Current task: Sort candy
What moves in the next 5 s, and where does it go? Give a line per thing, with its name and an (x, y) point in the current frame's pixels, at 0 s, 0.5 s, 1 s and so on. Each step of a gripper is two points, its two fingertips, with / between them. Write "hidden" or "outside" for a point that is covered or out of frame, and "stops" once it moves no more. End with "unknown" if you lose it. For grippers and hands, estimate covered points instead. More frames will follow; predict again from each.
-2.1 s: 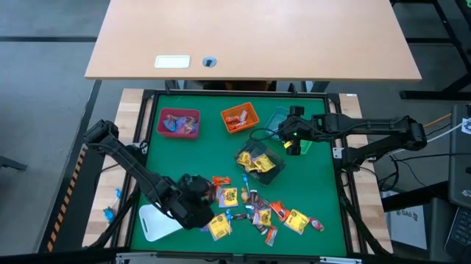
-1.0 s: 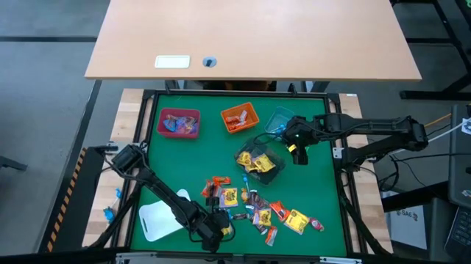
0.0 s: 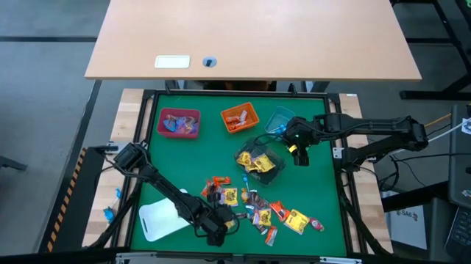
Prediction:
yellow candy packet: (224, 224) (226, 222) (226, 221) (228, 211) (240, 182) (247, 167) (251, 162) (254, 156) (254, 156) (256, 158) (258, 158)
robot's left gripper: (225, 215)/(225, 221) (224, 213)/(225, 221) (225, 218)/(225, 218) (224, 211)/(224, 211) (236, 185)/(236, 185) (252, 154)/(252, 154) (252, 144)/(253, 147) (254, 144)/(255, 149) (254, 145)/(255, 150) (255, 151)/(256, 156) (255, 158)/(255, 163)
robot's right gripper: (288, 152)/(288, 140) (288, 152)/(288, 140) (288, 152)/(288, 140) (292, 160)/(291, 149) (294, 164)/(293, 153) (296, 168)/(296, 158) (298, 185)/(299, 174) (299, 205)/(300, 193) (302, 227)/(302, 214) (297, 227)/(298, 215) (297, 226)/(298, 216)

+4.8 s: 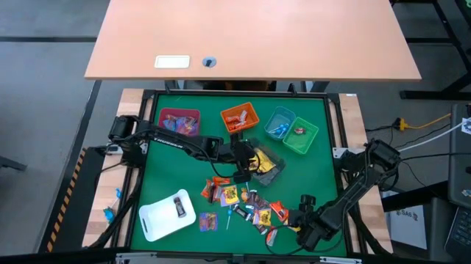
yellow candy packet: (297, 221) (295, 219) (289, 206) (272, 182) (258, 162) hidden hidden hidden hidden hidden hidden
robot's left gripper: (255, 155)/(256, 160) (251, 162)/(252, 167) (232, 168)/(233, 173) (217, 171)/(220, 178) (215, 176)/(218, 184) (214, 181)/(217, 189) (214, 181)/(217, 188) (213, 183)/(217, 190) (213, 182)/(217, 189) (211, 183)/(213, 187) (212, 185)/(212, 185)
robot's right gripper: (297, 225)/(298, 214) (297, 223)/(297, 220) (294, 211)/(294, 210) (277, 176)/(277, 176) (266, 158)/(266, 158) (260, 156)/(259, 156) stops

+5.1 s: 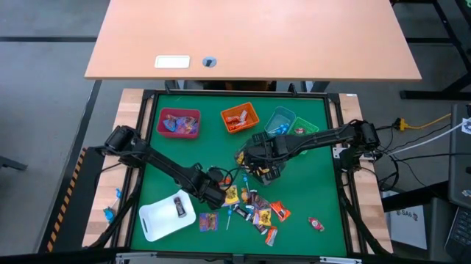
robot's left gripper: (212, 185)/(212, 185) (213, 184)/(213, 184) (213, 184)/(213, 184) (213, 179)/(216, 184) (210, 177)/(214, 182) (210, 180)/(213, 185) (211, 183)/(211, 183) (210, 182)/(210, 182) (211, 184)/(211, 184) (192, 204)/(192, 204) (180, 205)/(180, 205)
robot's right gripper: (260, 159)/(259, 153) (260, 159)/(259, 153) (260, 159)/(259, 153) (262, 159)/(260, 153) (278, 156)/(276, 149) (286, 154)/(286, 147) (289, 156)/(290, 150) stops

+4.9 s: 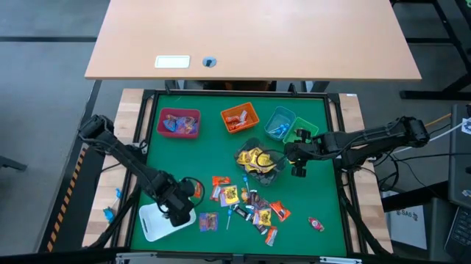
robot's left gripper: (179, 206)/(179, 206) (181, 203)/(181, 203) (182, 196)/(184, 201) (198, 178)/(203, 183) (198, 180)/(203, 184) (198, 183)/(203, 187) (199, 185)/(203, 188) (202, 184)/(203, 185) (219, 178)/(220, 179) (251, 144)/(252, 145) (247, 114)/(248, 115)
robot's right gripper: (289, 157)/(290, 151) (289, 157)/(290, 151) (289, 157)/(290, 151) (289, 157)/(290, 151) (289, 157)/(290, 151) (289, 157)/(290, 151) (289, 157)/(290, 151) (289, 157)/(290, 151) (289, 157)/(290, 151) (289, 162)/(290, 156) (290, 168)/(291, 162)

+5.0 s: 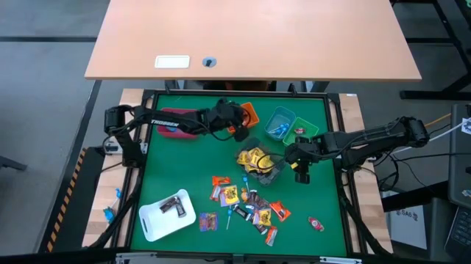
robot's right gripper: (290, 168)/(291, 162) (291, 172)/(291, 165) (291, 172)/(292, 165) (295, 184)/(298, 173) (310, 207)/(313, 194) (314, 221)/(316, 207) (314, 231)/(315, 216) (314, 230)/(316, 216) (314, 230)/(315, 216) (315, 225)/(316, 219) (311, 223)/(311, 217)

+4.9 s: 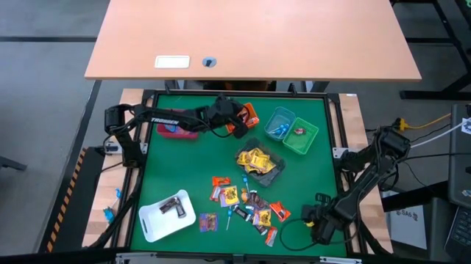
robot's left gripper: (244, 109)/(247, 114) (249, 121)/(252, 127) (253, 139)/(255, 146) (249, 161)/(250, 168) (240, 176)/(240, 183) (227, 183)/(227, 190) (221, 186)/(224, 191) (214, 187)/(218, 191) (215, 193)/(219, 197) stops
robot's right gripper: (313, 225)/(314, 219) (303, 198)/(302, 192) (297, 160)/(296, 154) (299, 140)/(299, 135) (301, 136)/(302, 131) (301, 138)/(302, 128) (300, 140)/(302, 128) (299, 143)/(301, 131) stops

